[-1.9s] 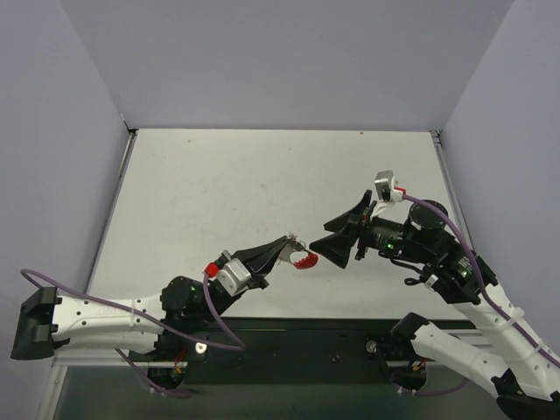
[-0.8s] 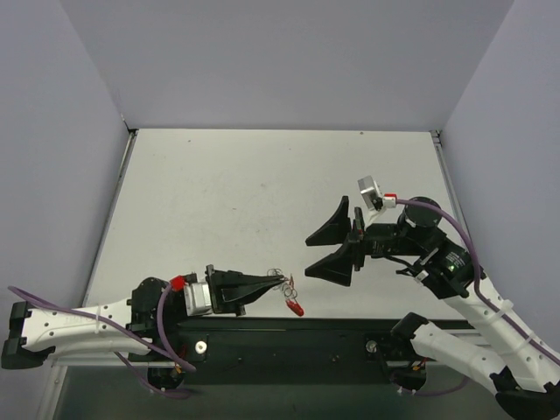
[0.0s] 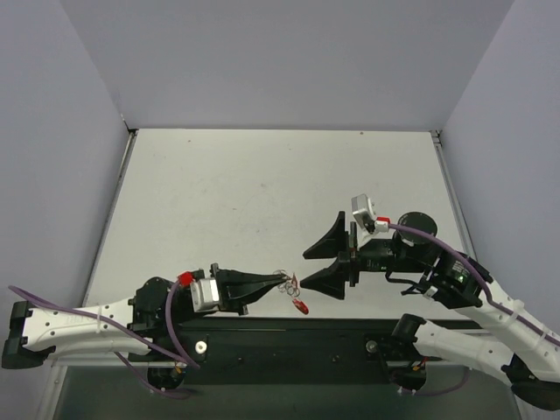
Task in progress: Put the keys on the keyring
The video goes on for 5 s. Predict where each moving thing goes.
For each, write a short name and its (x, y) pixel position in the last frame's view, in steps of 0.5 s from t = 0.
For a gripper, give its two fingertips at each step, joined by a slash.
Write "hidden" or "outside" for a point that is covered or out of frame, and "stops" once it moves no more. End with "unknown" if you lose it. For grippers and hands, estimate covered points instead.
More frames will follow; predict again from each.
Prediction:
metal keyring holder with red handle: (291, 292) (286, 281) (292, 279) (292, 282) (291, 284) (292, 283) (301, 270) (283, 275) (264, 262) (260, 255) (269, 265)
key with red tag: (294, 281) (291, 268) (292, 266) (292, 264) (297, 254) (294, 261) (294, 259) (312, 290) stops
robot's left gripper: (284, 277)/(284, 277) (283, 264)/(283, 264) (286, 263)/(286, 263) (287, 264)/(287, 264) (288, 263)/(288, 263) (288, 263)/(288, 263) (287, 257)/(287, 257) (286, 255)/(286, 255) (254, 241)/(254, 241) (254, 243)/(254, 243) (259, 247)/(259, 247)
robot's right gripper: (298, 279)/(300, 255) (294, 275)/(299, 252) (292, 268)/(298, 247) (292, 264)/(297, 248) (292, 258)/(292, 258) (292, 258)/(292, 258) (292, 258)/(292, 258) (292, 257)/(292, 257) (303, 264)/(315, 250) (318, 283)/(331, 278) (315, 296)/(323, 293)

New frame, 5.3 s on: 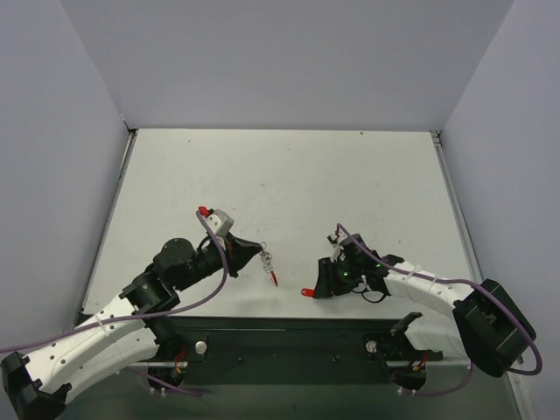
key with red tag: (312, 292) (310, 291) (315, 284) (320, 281) (322, 282) (321, 283) (322, 283) (322, 285) (321, 287) (320, 288) (316, 288)
robot's left gripper: (260, 246)/(260, 246) (259, 245)/(259, 245) (262, 249)/(262, 249) (272, 258)/(272, 258) (268, 255)/(268, 255) stops
robot's right gripper: (315, 295)/(320, 293) (317, 293)/(317, 293) (313, 272)/(313, 272) (312, 267)/(312, 267) (304, 281)/(319, 275) (302, 278)/(318, 267) (303, 283)/(312, 276) (304, 284)/(311, 279) (305, 282)/(313, 277) (309, 286)/(315, 282) (307, 286)/(311, 283)

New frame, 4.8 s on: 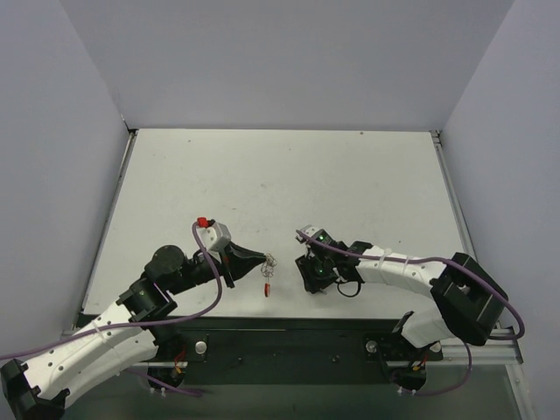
metal keyring holder with red handle: (268, 274) (268, 275) (270, 274) (278, 288) (284, 293) (286, 289) (284, 284) (284, 278) (282, 282) (288, 281) (287, 280)
key with red tag: (318, 288) (312, 289) (299, 267) (297, 264) (295, 271) (293, 272) (291, 269) (292, 269) (292, 267) stops
robot's left gripper: (265, 256)/(265, 256) (265, 256)/(265, 256) (264, 258)/(264, 258) (274, 273)/(274, 273) (281, 277)/(281, 277) (287, 270)/(287, 270) (285, 264)/(285, 264) stops
robot's right gripper: (308, 287)/(314, 283) (308, 283)/(308, 283) (305, 268)/(305, 268) (302, 262)/(302, 262) (295, 263)/(295, 263) stops

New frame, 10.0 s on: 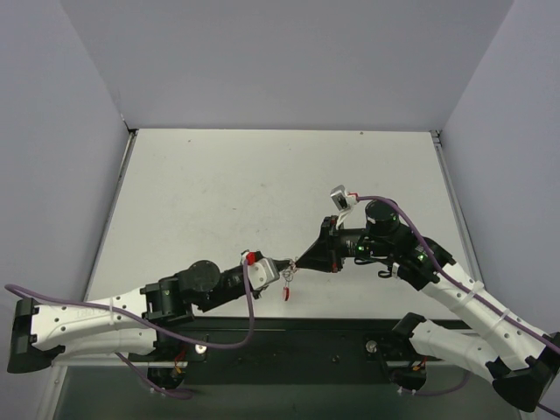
metal keyring holder with red handle: (287, 279) (287, 278) (284, 281) (281, 298) (284, 296) (287, 300) (291, 296) (290, 288) (282, 287) (279, 286) (276, 280)
key with red tag: (294, 265) (294, 268) (292, 274) (293, 281) (294, 286) (293, 286) (293, 282) (293, 279) (291, 281) stops
robot's left gripper: (289, 262)/(289, 262) (289, 262)/(289, 262) (284, 264)/(284, 264) (285, 280)/(285, 280) (285, 283)/(285, 283) (284, 283)/(284, 283) (285, 280)/(285, 280) (285, 273)/(285, 273) (287, 272)/(287, 272) (280, 272)/(280, 272) (270, 265)/(270, 265)
robot's right gripper: (295, 262)/(295, 262) (295, 268)/(295, 268) (294, 271)/(294, 271) (297, 277)/(297, 277) (297, 280)/(297, 280) (296, 279)/(296, 279) (295, 278)/(295, 278) (295, 277)/(295, 277) stops

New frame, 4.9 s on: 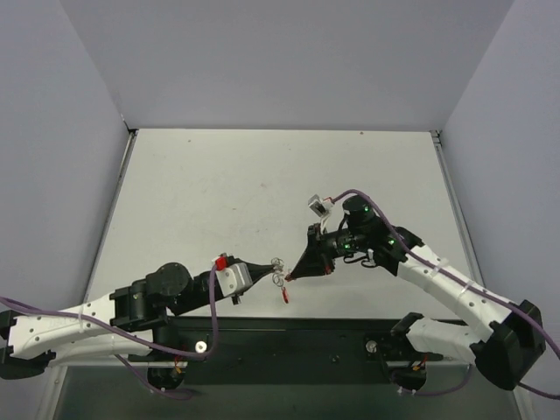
metal keyring holder with red handle: (280, 280) (266, 278) (255, 277) (257, 276) stops
key with red tag: (289, 277) hidden (303, 283) (302, 286) (302, 287) (303, 286) (301, 284) (302, 274) hidden hidden hidden
robot's left gripper: (274, 267)/(274, 267) (259, 260)/(259, 260) stops
robot's right gripper: (292, 274)/(292, 274) (298, 286)/(298, 285) (289, 275)/(300, 267) (294, 281)/(305, 275) (297, 282)/(302, 279) (290, 279)/(300, 273) (294, 282)/(303, 277) (304, 271)/(304, 271) (291, 282)/(303, 272) (298, 279)/(307, 273) (295, 273)/(300, 270)

